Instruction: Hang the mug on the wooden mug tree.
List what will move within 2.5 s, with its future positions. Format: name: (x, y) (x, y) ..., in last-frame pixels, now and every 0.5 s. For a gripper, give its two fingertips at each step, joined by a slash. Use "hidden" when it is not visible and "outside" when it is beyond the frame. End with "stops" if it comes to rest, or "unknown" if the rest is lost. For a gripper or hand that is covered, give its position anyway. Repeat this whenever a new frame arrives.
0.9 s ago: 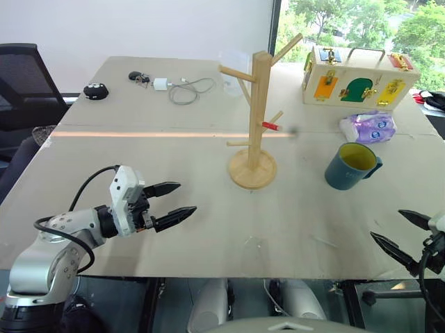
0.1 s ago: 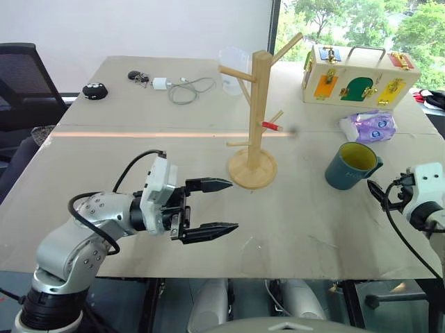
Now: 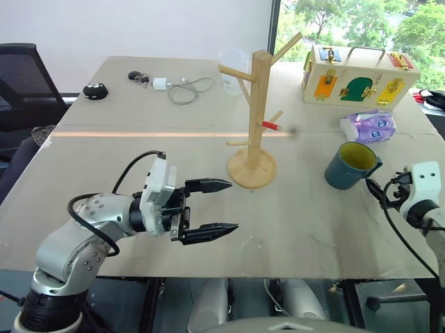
blue mug with yellow interior: (351, 166) (348, 164) (339, 163) (325, 162) (291, 153) (255, 141)
left gripper: (232, 185)/(238, 225) (227, 185)/(234, 225) (215, 181)/(223, 220) (197, 174)/(206, 212) (183, 170)/(193, 205) (182, 168)/(194, 202)
right gripper: (395, 174)/(366, 179) (374, 165)/(361, 170) (356, 158)/(349, 162) (340, 146)/(335, 151) (305, 134)/(302, 139) (269, 124)/(267, 129)

